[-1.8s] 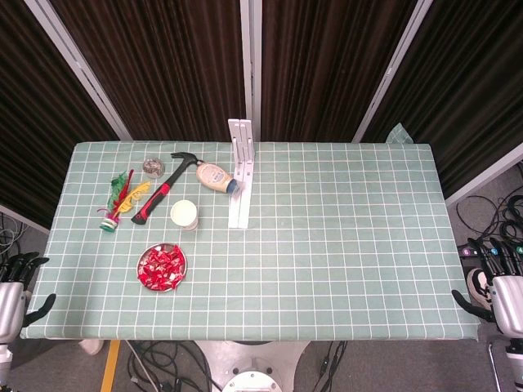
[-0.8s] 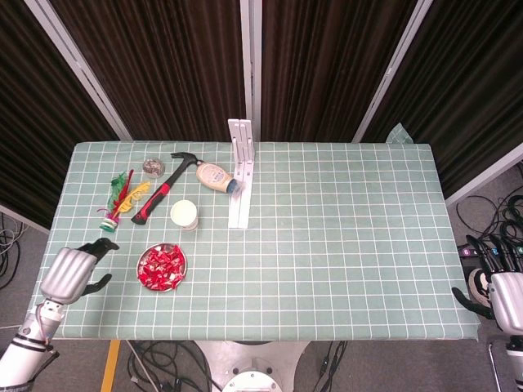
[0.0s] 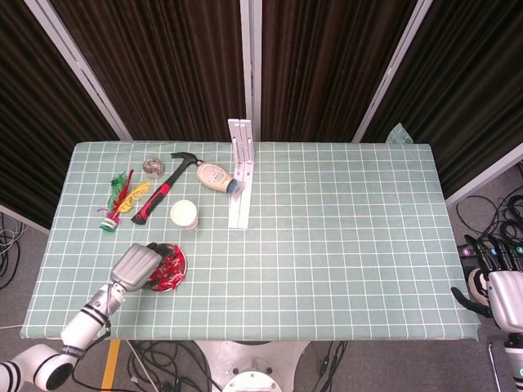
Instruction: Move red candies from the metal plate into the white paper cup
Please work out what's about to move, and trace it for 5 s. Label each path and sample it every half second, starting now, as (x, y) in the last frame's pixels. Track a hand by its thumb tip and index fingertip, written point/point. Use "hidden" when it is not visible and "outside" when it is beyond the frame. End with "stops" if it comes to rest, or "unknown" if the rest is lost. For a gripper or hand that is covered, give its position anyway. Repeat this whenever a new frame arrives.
red wrapped candy: hidden hidden (156, 259) (155, 260) (154, 261) (164, 247) (179, 220) (187, 214) stops
left robot hand: (157, 282)/(173, 253) (157, 282)/(172, 255) (153, 279)/(165, 254) (149, 272)/(159, 253) (151, 268)/(159, 254) (157, 255)/(164, 242) (173, 226)/(178, 215) (178, 223)/(187, 204) (158, 249)/(169, 225) (136, 276)/(149, 250) (136, 276)/(149, 254)

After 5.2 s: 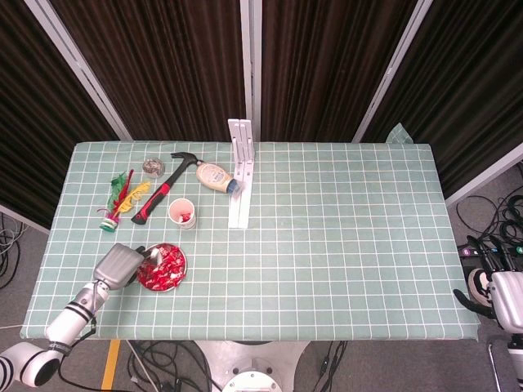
red wrapped candy: (146, 272) (147, 271) (147, 271) (147, 270) (147, 269) (145, 265) (158, 225) (175, 215) stops
left robot hand: (137, 274)/(150, 254) (142, 276)/(157, 256) (143, 275)/(157, 257) (145, 275)/(158, 258) (148, 274)/(154, 261) (148, 269)/(150, 261) (161, 230)/(161, 221) (177, 221)/(179, 212) (179, 218)/(185, 206) (172, 218)/(182, 197) (167, 241)/(176, 214)

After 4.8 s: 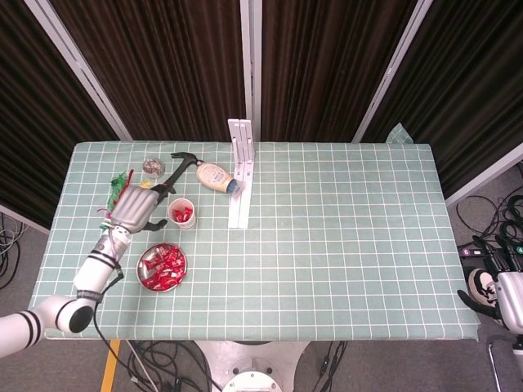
red wrapped candy: (169, 279) (169, 279) (169, 279) (167, 278) (165, 276) (162, 274) (161, 265) (170, 230) (179, 216) (183, 213) (183, 215)
left robot hand: (166, 221)/(175, 192) (168, 271)/(178, 246) (171, 287)/(181, 265) (171, 286)/(178, 264) (166, 282)/(173, 264) (165, 279)/(170, 265) (167, 269)/(169, 259) (179, 230)/(179, 222) (185, 219)/(189, 208) (179, 218)/(186, 201) (154, 240)/(159, 221)

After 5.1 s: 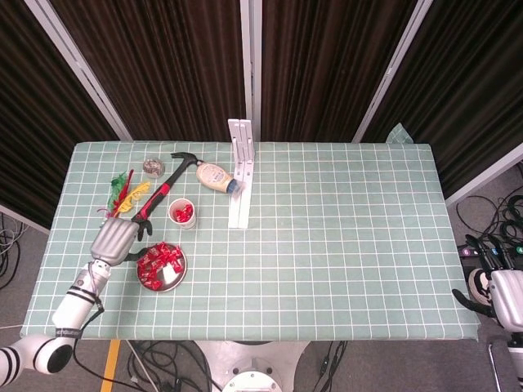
red wrapped candy: (158, 264) (158, 264) (158, 264) (156, 265) (157, 252) (172, 216) (180, 212) stops
left robot hand: (147, 250)/(150, 234) (150, 277)/(153, 256) (155, 273)/(159, 256) (157, 271)/(160, 259) (157, 258)/(161, 247) (171, 220)/(173, 210) (180, 216)/(184, 205) (176, 220)/(184, 197) (146, 252)/(148, 238) (139, 268)/(143, 254) (144, 271)/(150, 256)
right robot hand: (454, 291)/(467, 236) (454, 291)/(467, 236) (455, 291)/(469, 237) (455, 291)/(469, 236) (456, 292)/(470, 237) (458, 292)/(473, 238) (462, 292)/(477, 238) (458, 291)/(473, 236) stops

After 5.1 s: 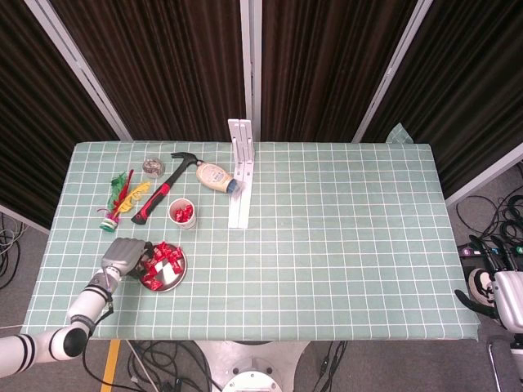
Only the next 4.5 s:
red wrapped candy: (149, 263) (151, 262) (150, 263) (148, 264) (146, 264) (146, 261) (157, 241) (178, 209) (182, 210) (184, 212)
left robot hand: (145, 272)/(151, 256) (150, 270)/(155, 255) (147, 271)/(154, 256) (145, 272)/(151, 256) (144, 271)/(148, 257) (145, 267)/(149, 255) (159, 246)/(162, 235) (180, 214)/(183, 203) (180, 215)/(186, 201) (181, 217)/(190, 196)

